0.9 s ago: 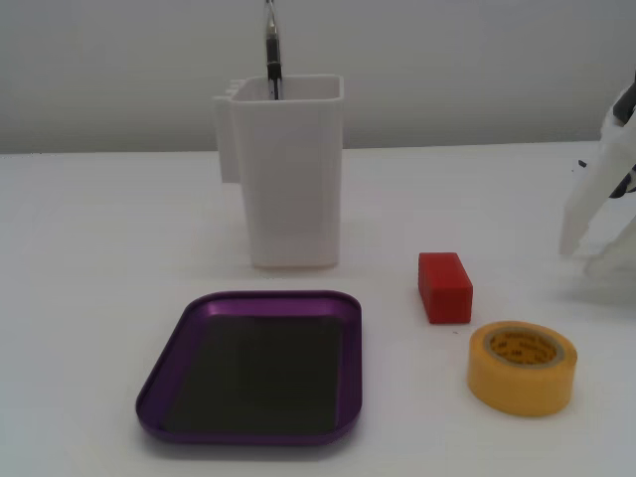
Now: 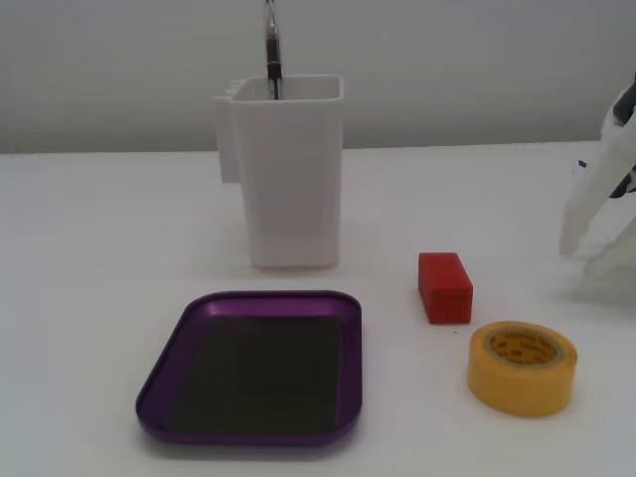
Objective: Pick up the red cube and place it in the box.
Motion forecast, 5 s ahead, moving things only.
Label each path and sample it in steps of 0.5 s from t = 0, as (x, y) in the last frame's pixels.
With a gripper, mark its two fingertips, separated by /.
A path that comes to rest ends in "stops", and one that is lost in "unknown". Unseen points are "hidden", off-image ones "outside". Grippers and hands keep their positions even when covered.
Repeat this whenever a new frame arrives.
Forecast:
red block: (445, 287) (445, 287) (445, 287) (445, 287) (445, 287) (445, 287) (445, 287) (445, 287) (468, 262) (451, 203) (331, 251)
white gripper: (566, 253)/(586, 272) (566, 253)/(586, 272) (566, 253)/(586, 272) (548, 206)/(567, 227) (493, 198)/(539, 219) (420, 238)/(512, 255) (380, 268)/(497, 284) (390, 285)/(499, 302) (437, 268)/(494, 270) (392, 205)/(484, 210) (290, 253)/(360, 271)

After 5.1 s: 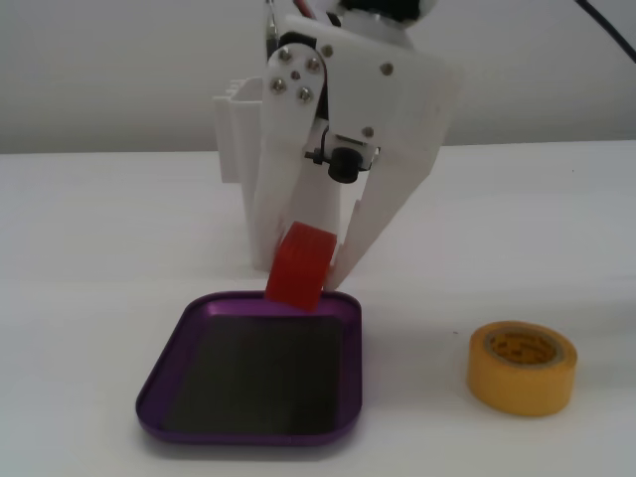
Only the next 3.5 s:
red block: (301, 266) (328, 331) (322, 333) (309, 335) stops
white gripper: (266, 268)/(330, 289) (297, 332)/(359, 344) (265, 307)/(350, 327) (228, 187)/(361, 217) (300, 87)/(438, 121) (429, 140)/(533, 195) (498, 197)/(570, 250) (527, 221)/(558, 249)

